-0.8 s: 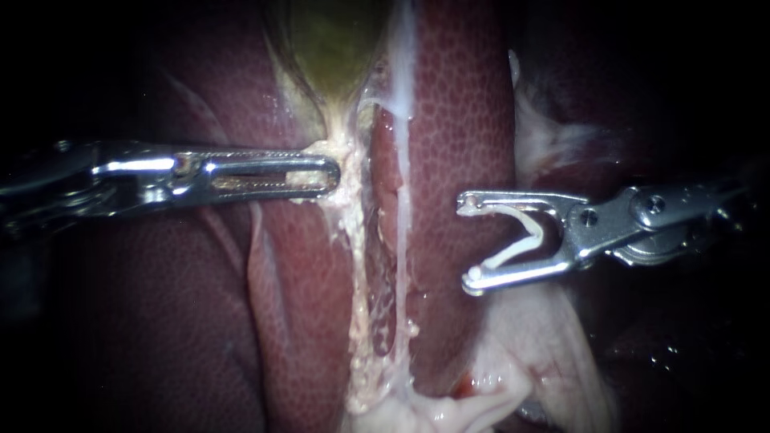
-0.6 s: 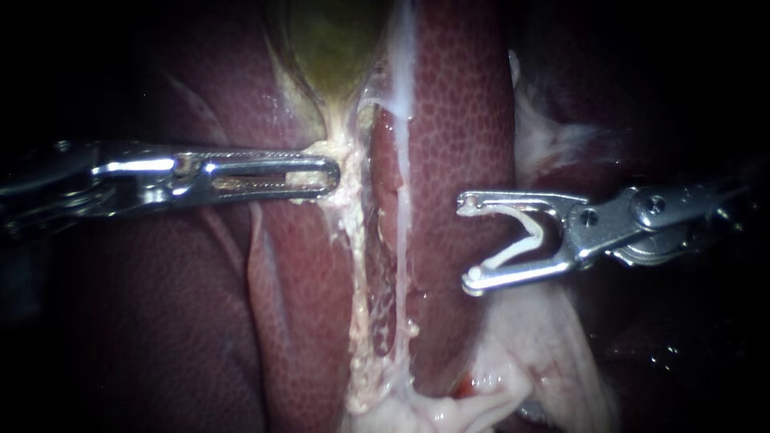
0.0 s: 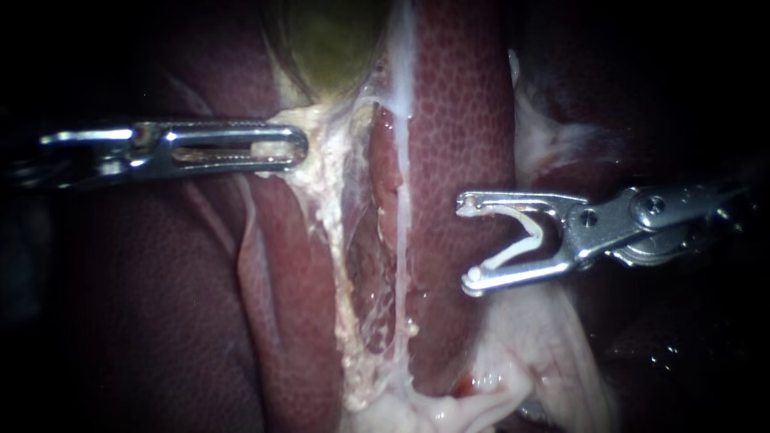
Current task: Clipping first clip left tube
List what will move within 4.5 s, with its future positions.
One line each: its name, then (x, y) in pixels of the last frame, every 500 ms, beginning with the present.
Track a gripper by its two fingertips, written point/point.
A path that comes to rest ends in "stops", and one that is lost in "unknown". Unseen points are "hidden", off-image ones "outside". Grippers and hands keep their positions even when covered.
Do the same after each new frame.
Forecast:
white surgical clip: (507, 238) (502, 238) (482, 242) (405, 257) (365, 267) (346, 276) (333, 293) (326, 312) (322, 315) (318, 316)
cream-colored tissue tube: (339, 262) (323, 254) (311, 248) stops
left gripper: (308, 144)/(306, 152) (284, 126)/(282, 133) (266, 111)/(263, 118) (270, 113)/(267, 121) (271, 115)/(269, 122) stops
right gripper: (460, 202)/(466, 286) (456, 203)/(462, 286) (436, 206)/(441, 289) (362, 221)/(364, 301) (327, 232)/(327, 308) (314, 242)/(309, 316) (302, 259)/(299, 334) (287, 283)/(296, 356) (281, 289)/(292, 358) (278, 312)/(285, 340)

